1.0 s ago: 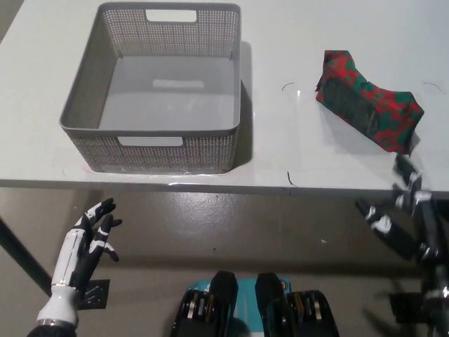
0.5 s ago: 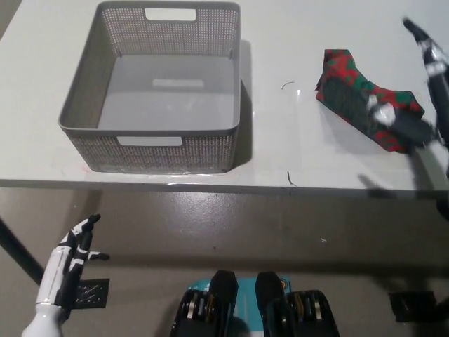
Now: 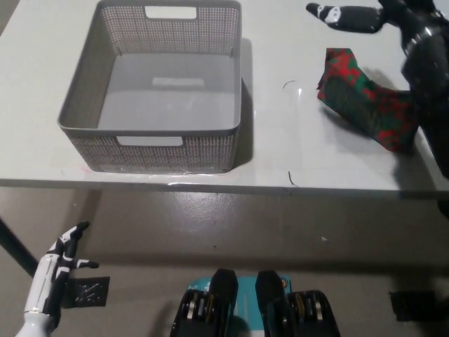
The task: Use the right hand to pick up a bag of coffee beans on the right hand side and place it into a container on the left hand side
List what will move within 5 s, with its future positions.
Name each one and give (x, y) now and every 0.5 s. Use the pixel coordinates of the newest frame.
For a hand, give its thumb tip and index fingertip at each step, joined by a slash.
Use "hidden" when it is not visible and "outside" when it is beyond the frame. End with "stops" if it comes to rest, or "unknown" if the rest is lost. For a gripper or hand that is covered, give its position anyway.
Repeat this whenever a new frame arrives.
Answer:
red and green coffee bag: (369, 102) (369, 102) (369, 102) (369, 102) (369, 102) (369, 102) (369, 102) (365, 103) (361, 104) (366, 100) (366, 89)
left hand: (74, 239)/(88, 224) (62, 242)/(79, 223) (66, 232)/(85, 213) (41, 242)/(64, 223) (43, 241)/(65, 220) (41, 241)/(65, 221) (33, 239)/(56, 218) (20, 240)/(46, 218) (12, 235)/(37, 213) (11, 232)/(36, 210) (10, 228)/(36, 208)
right hand: (308, 7)/(361, 0) (342, 44)/(366, 0) (381, 58)/(406, 15) (361, 80)/(380, 44) (351, 74)/(369, 34) (319, 46)/(342, 1) (340, 81)/(356, 48) (331, 105)/(353, 68) (329, 117)/(350, 80) (341, 108)/(357, 77) (347, 95)/(364, 66)

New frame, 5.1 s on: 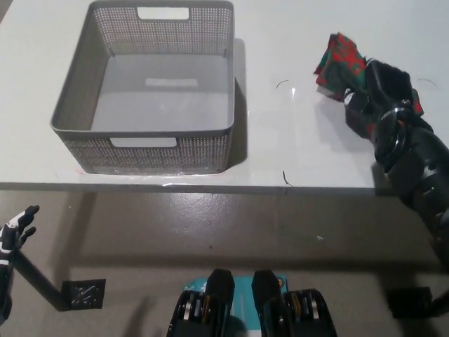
red and green coffee bag: (366, 87) (348, 24) hidden hidden (171, 5) (167, 33) (163, 69) stops
left hand: (10, 227)/(36, 207) (11, 228)/(37, 209) (15, 231)/(39, 211) (34, 229)/(56, 209) (50, 225)/(69, 206) (74, 213)/(90, 195) (105, 199)/(116, 181) (107, 193)/(122, 176) (71, 178)/(119, 169) (69, 168)/(124, 162) (72, 174)/(126, 167)
right hand: (347, 93)/(366, 64) (332, 11)/(353, 0) outside outside outside outside outside outside (416, 8)/(448, 0) (360, 195)/(400, 131) (328, 276)/(353, 221)

